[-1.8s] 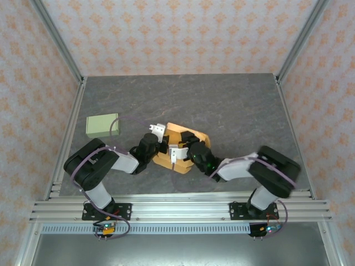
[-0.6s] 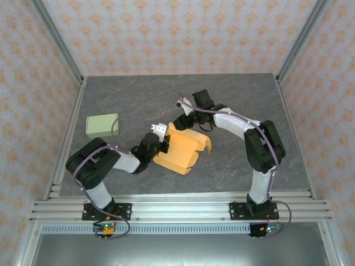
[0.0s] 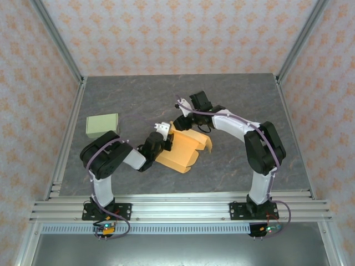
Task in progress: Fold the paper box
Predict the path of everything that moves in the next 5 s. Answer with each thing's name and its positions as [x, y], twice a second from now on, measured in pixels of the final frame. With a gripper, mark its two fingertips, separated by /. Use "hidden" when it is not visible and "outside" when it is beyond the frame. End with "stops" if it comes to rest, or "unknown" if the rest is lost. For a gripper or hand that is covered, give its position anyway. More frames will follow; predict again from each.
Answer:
orange paper box: [183, 147] [183, 148] [184, 149] [180, 149] [179, 146] [179, 148] [179, 152] [179, 156] [178, 157] stops
robot's left gripper: [168, 131]/[171, 132] [171, 130]/[172, 130] [170, 131]/[172, 131] [165, 131]/[167, 131] [168, 129]/[169, 129] [169, 127]/[172, 127] [153, 126]/[160, 128] [139, 129]/[146, 128] [128, 128]/[135, 126] [124, 130]/[131, 128] [116, 129]/[121, 126]
robot's right gripper: [174, 125]/[178, 122] [175, 125]/[178, 122] [176, 126]/[180, 124] [174, 128]/[177, 126] [174, 127]/[178, 125] [175, 125]/[179, 124] [172, 128]/[175, 126] [172, 136]/[176, 129] [164, 138]/[172, 127] [163, 136]/[170, 125] [157, 145]/[164, 134]

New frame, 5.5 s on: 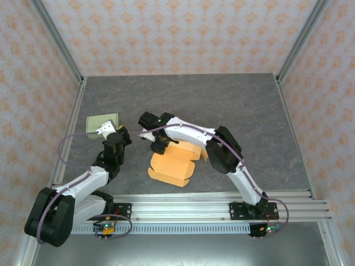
orange paper box: [177, 160] [176, 161] [191, 162] [201, 157] [203, 155] [206, 153] stops
robot's left gripper: [115, 130]/[121, 127] [114, 130]/[120, 127] [130, 128]/[141, 127] [150, 117]/[166, 124] [164, 128]/[175, 142] [149, 123]/[165, 132] [161, 126]/[174, 139] [180, 132]/[190, 147] [186, 139]/[191, 149] [188, 140]/[192, 146] [189, 137]/[195, 148]
robot's right gripper: [160, 150]/[164, 140] [162, 148]/[165, 141] [173, 154]/[173, 146] [184, 146]/[182, 138] [188, 144]/[185, 136] [189, 148]/[186, 137] [189, 146]/[187, 130] [207, 114]/[220, 106] [199, 130]/[208, 122] [197, 137]/[204, 127] [197, 138]/[203, 129]

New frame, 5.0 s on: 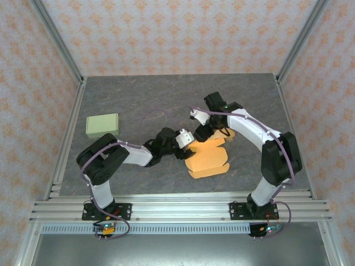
orange paper box: [207, 153] [204, 155] [203, 157] [198, 150] [194, 144] [191, 146] [188, 149] [187, 150] [187, 148] [188, 145] [191, 140]
robot's left gripper: [189, 136]/[195, 149] [187, 141]/[190, 149] [186, 142]/[190, 149] [176, 128]/[181, 134] [175, 131]/[180, 138] [175, 134]/[179, 140] [173, 135]/[177, 141] [170, 133]/[174, 138] [170, 132]/[174, 138] [170, 131]/[175, 136] [172, 128]/[177, 133]
robot's right gripper: [197, 138]/[203, 129] [193, 141]/[197, 132] [192, 142]/[197, 132] [211, 116]/[221, 107] [223, 107]/[232, 101] [209, 133]/[210, 125] [203, 138]/[205, 128] [203, 137]/[206, 126] [202, 138]/[205, 129] [196, 134]/[199, 126] [194, 119]/[198, 116]

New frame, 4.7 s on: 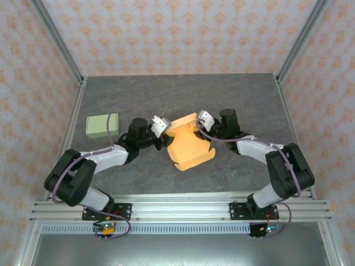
orange paper box: [189, 142] [192, 138] [193, 139] [194, 139] [197, 144] [198, 146] [198, 146] [201, 139] [202, 138] [202, 136] [202, 135]
robot's left gripper: [170, 130]/[175, 135] [172, 127]/[178, 132] [174, 130]/[180, 134] [177, 131]/[182, 135] [177, 134]/[182, 139] [179, 136]/[184, 141] [179, 136]/[184, 141] [181, 132]/[187, 135] [182, 137]/[188, 139] [183, 135]/[188, 136] [185, 135]/[191, 136]
robot's right gripper: [194, 129]/[198, 123] [195, 116]/[197, 114] [197, 117]/[200, 117] [196, 117]/[205, 116] [202, 123]/[218, 121] [202, 117]/[210, 119] [202, 121]/[211, 123] [208, 128]/[219, 124] [205, 118]/[213, 113] [204, 123]/[211, 118] [203, 116]/[206, 114]

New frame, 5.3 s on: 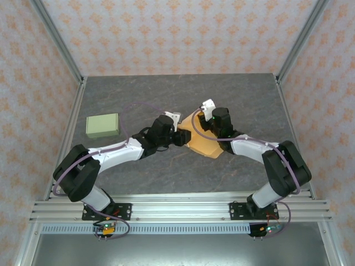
orange paper box: [202, 134] [202, 134] [203, 133] [201, 131] [197, 124] [194, 113] [192, 121] [195, 126] [196, 133] stops
robot's left gripper: [184, 133]/[191, 134] [182, 130]/[188, 131] [182, 129]/[189, 131] [181, 129]/[187, 130] [174, 124]/[181, 124] [174, 118]/[180, 116] [174, 129]/[182, 126] [161, 127]/[176, 122] [143, 132]/[159, 126] [160, 122]/[175, 122] [171, 119]/[184, 122]
robot's right gripper: [202, 113]/[207, 110] [205, 120]/[214, 113] [202, 121]/[210, 115] [200, 118]/[209, 112] [215, 102]/[233, 103] [208, 117]/[216, 124] [204, 118]/[205, 119] [207, 117]/[207, 117] [188, 124]/[191, 115] [206, 114]/[219, 112] [209, 130]/[221, 129]

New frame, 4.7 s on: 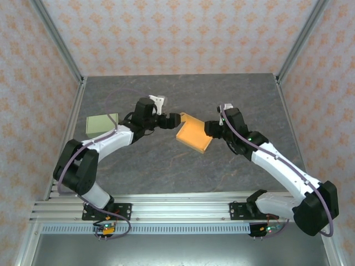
robot's left gripper: [165, 115]/[179, 117] [175, 116]/[186, 120] [183, 120]/[190, 122] [177, 131]/[184, 132] [167, 130]/[178, 132] [155, 110]/[169, 109] [165, 124]/[178, 126] [168, 130]/[178, 132] [169, 132]/[175, 132] [168, 126]/[177, 124] [177, 132]/[182, 131]
robot's right gripper: [208, 124]/[220, 123] [211, 130]/[218, 129] [209, 127]/[213, 127] [204, 128]/[208, 128] [205, 133]/[212, 134] [207, 115]/[218, 118] [205, 121]/[215, 121] [207, 129]/[217, 129] [208, 125]/[216, 130] [208, 128]/[213, 132] [208, 129]/[214, 133]

